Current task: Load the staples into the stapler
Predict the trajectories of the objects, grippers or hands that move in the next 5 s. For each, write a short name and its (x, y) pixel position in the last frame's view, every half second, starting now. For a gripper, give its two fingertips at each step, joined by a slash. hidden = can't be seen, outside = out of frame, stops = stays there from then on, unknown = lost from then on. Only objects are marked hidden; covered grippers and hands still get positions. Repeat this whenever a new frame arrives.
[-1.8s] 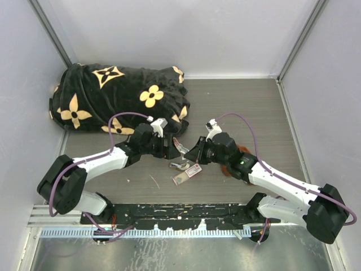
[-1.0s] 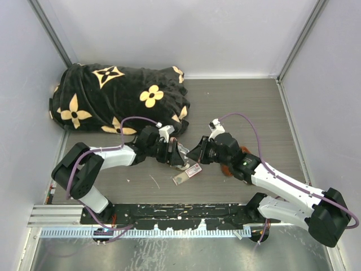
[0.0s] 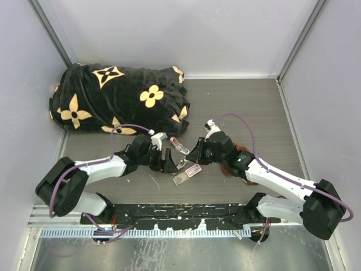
small silver staple strip: (185, 159) (178, 165) (173, 171) stops
robot's left gripper: (167, 167)/(177, 169) (161, 165)/(170, 165) (163, 170)/(166, 169) (166, 177)/(168, 176) (168, 176)/(170, 175) stops
robot's right gripper: (187, 157)/(188, 157) (176, 155)/(177, 155) (172, 167)/(173, 166) stops

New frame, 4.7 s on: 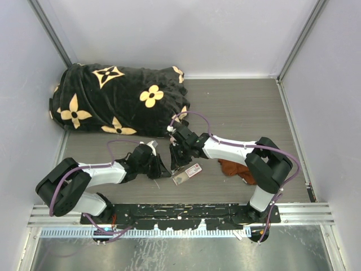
small silver staple strip: (173, 171) (172, 171) (172, 171) (172, 170) (172, 170) (172, 170) (173, 171) hidden hidden (171, 159) (171, 159)
robot's left gripper: (169, 175)/(170, 175) (169, 175)/(170, 175) (169, 175)/(170, 175) (169, 175)/(170, 175) (170, 175)/(170, 174) (170, 175)/(170, 174) (170, 175)/(170, 174) (165, 167)/(167, 167) (161, 160)/(168, 164) (170, 159)/(173, 163) (171, 160)/(172, 162)
robot's right gripper: (172, 168)/(173, 168) (173, 168)/(174, 168) (172, 167)/(173, 167) (173, 168)/(174, 168) (172, 168)/(173, 168) (173, 167)/(174, 167) (173, 168)/(174, 168) (174, 164)/(175, 164) (174, 159)/(175, 159) (172, 156)/(172, 156) (171, 156)/(172, 157)

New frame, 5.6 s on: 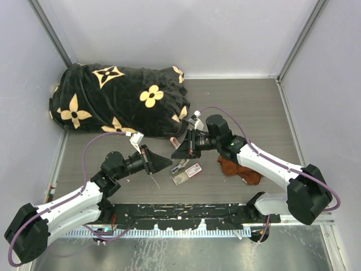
small silver staple strip: (171, 159) (173, 161) (174, 161) (175, 161) (176, 160) (177, 160) (178, 160) (179, 160) (180, 161) (176, 167) (174, 169)
robot's left gripper: (172, 161)/(172, 161) (172, 162)/(172, 162) (174, 162)/(174, 162) (175, 162)/(175, 162) (175, 161)/(175, 161) (176, 162)/(176, 162) (177, 162)/(177, 162) (175, 162)/(178, 160) (166, 164)/(172, 161) (164, 173)/(168, 170) (164, 174)/(167, 173)
robot's right gripper: (172, 157)/(172, 157) (172, 158)/(173, 158) (172, 159)/(174, 159) (174, 158)/(176, 159) (178, 157)/(179, 158) (178, 158)/(179, 158) (178, 158)/(178, 158) (179, 157)/(179, 157) (181, 158)/(181, 158) (178, 165)/(178, 165) (175, 168)/(175, 168)

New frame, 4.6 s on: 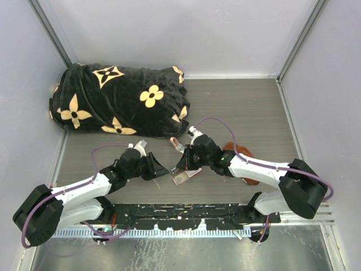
small silver staple strip: (175, 168) (174, 169) (173, 170) (173, 170) (173, 170) (173, 170) (173, 170) (172, 171) (172, 166) (171, 157) (170, 149)
robot's left gripper: (164, 173)/(168, 171) (164, 175)/(166, 173) (165, 174)/(167, 173) (166, 174)/(167, 173) (166, 174)/(167, 173) (166, 174)/(168, 173) (166, 173)/(168, 172) (166, 173)/(168, 172) (164, 165)/(169, 163) (165, 159)/(172, 157) (170, 151)/(171, 151)
robot's right gripper: (178, 166)/(178, 166) (175, 169)/(175, 169) (176, 169)/(176, 169) (175, 168)/(176, 168) (174, 167)/(174, 167) (174, 167)/(175, 167) (173, 166)/(175, 165) (174, 169)/(175, 168) (173, 165)/(173, 165) (175, 152)/(175, 152) (171, 147)/(171, 147)

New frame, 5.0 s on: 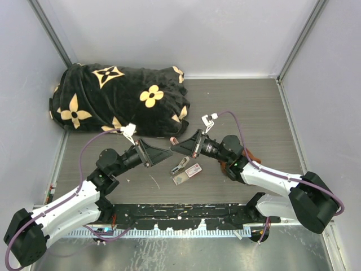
robot's left gripper: (170, 151)/(171, 151) (172, 150)/(172, 151) (173, 150)/(173, 150) (173, 152)/(173, 152) (173, 158)/(174, 159) (171, 173)/(172, 176) (170, 175)/(171, 177) (170, 177)/(171, 179) (170, 177)/(171, 179) (168, 178)/(169, 180) (165, 179)/(166, 181)
robot's right gripper: (171, 147)/(171, 147) (171, 146)/(171, 146) (171, 146)/(171, 146) (173, 146)/(174, 146) (181, 142)/(187, 142) (179, 164)/(184, 165) (173, 172)/(177, 172) (172, 172)/(176, 173) (172, 173)/(173, 173) (170, 175)/(171, 175) (168, 177)/(168, 177)

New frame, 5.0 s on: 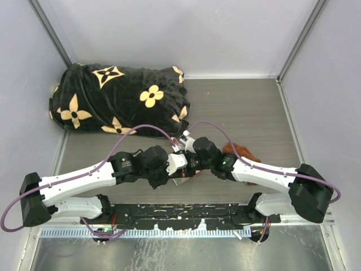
small silver staple strip: hidden hidden (170, 193) (170, 193) hidden hidden hidden (166, 187) (167, 170) (166, 158) (165, 153)
robot's left gripper: (165, 179)/(166, 181) (167, 175)/(169, 181) (161, 162)/(171, 176) (142, 162)/(156, 161) (132, 144)/(148, 145) (130, 143)/(146, 146) (130, 143)/(147, 146) (136, 156)/(150, 154) (145, 155)/(155, 153) (157, 149)/(160, 151) (166, 153)/(167, 155)
robot's right gripper: (168, 177)/(168, 177) (170, 175)/(170, 175) (177, 169)/(178, 169) (177, 190)/(182, 188) (172, 190)/(176, 187) (170, 190)/(174, 188) (170, 189)/(170, 189) (168, 184)/(168, 184) (167, 168)/(167, 168) (166, 152)/(166, 152) (166, 148)/(166, 148)

